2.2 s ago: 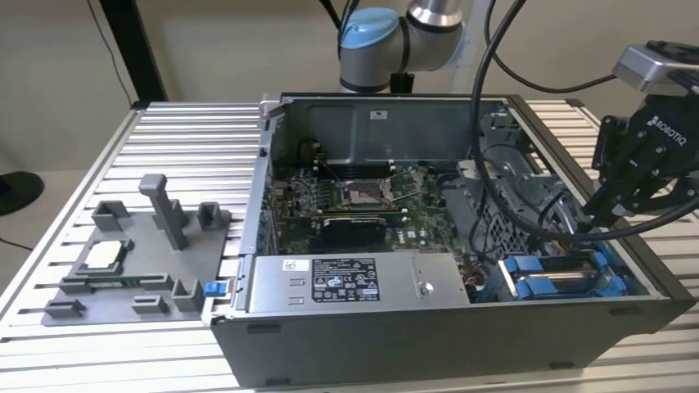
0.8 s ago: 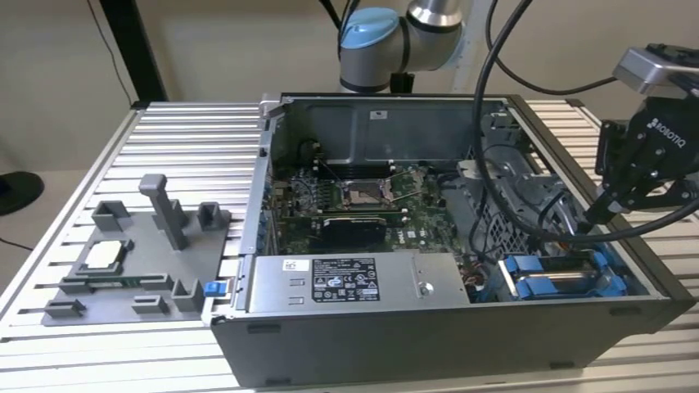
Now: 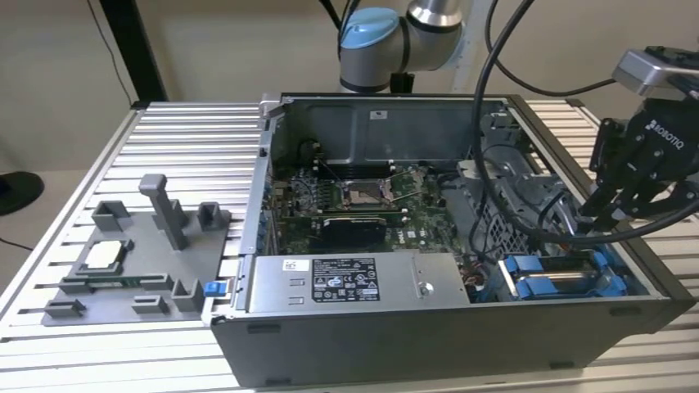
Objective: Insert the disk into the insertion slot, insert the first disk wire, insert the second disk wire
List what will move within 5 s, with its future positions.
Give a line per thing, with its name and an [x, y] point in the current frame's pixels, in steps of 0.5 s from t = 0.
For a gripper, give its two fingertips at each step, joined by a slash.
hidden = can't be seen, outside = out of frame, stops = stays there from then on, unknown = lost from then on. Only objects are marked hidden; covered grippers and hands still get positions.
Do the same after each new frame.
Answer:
gripper: [579, 186]/[626, 240] [577, 189]/[623, 243] [576, 191]/[621, 245] [575, 191]/[621, 246] [574, 191]/[620, 246] [574, 191]/[619, 246] [587, 224]/[587, 224] [587, 224]/[587, 224] [588, 224]/[588, 224] [589, 223]/[589, 223] [581, 224]/[581, 224]

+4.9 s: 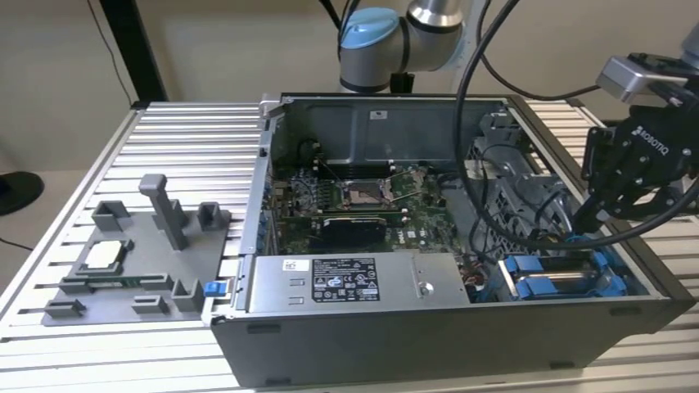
gripper: [583, 224]/[583, 224] [580, 224]/[580, 224] [575, 226]/[575, 226] [571, 231]/[571, 231] [568, 237]/[568, 237] [569, 243]/[569, 243] stops

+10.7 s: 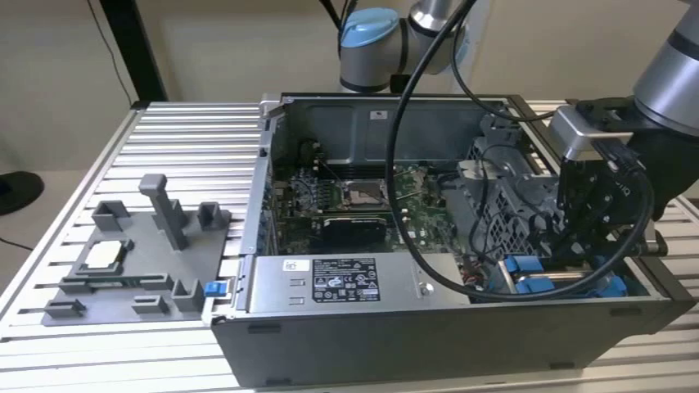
multicolored disk power cable with black connector: [546, 246] [546, 246] [548, 244] [550, 241] [553, 239] [556, 237] stops
gripper: [561, 254]/[561, 254] [560, 254]/[560, 254] [549, 216]/[589, 279] [555, 206]/[597, 270] [557, 204]/[599, 268] [561, 197]/[605, 261] [562, 196]/[606, 261] [563, 196]/[607, 260] [577, 227]/[583, 235] [569, 198]/[609, 254] [570, 194]/[615, 257]

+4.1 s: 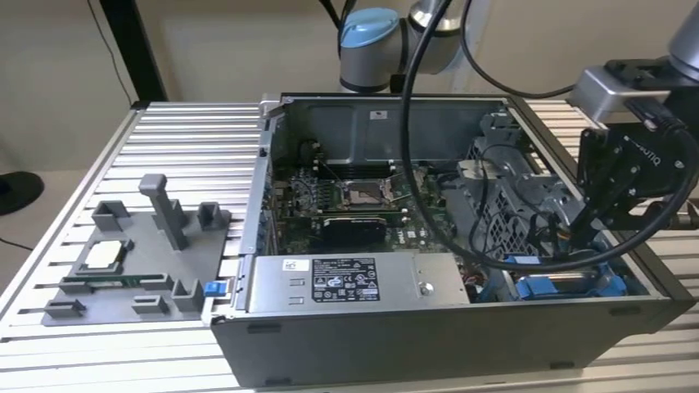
gripper: [579, 231]/[579, 231] [568, 194]/[613, 257] [570, 194]/[615, 257] [570, 196]/[615, 259] [570, 198]/[614, 260] [568, 199]/[612, 261] [579, 230]/[585, 238] [581, 234]/[581, 234] [582, 236]/[582, 236] [584, 242]/[584, 242] [584, 245]/[584, 245]

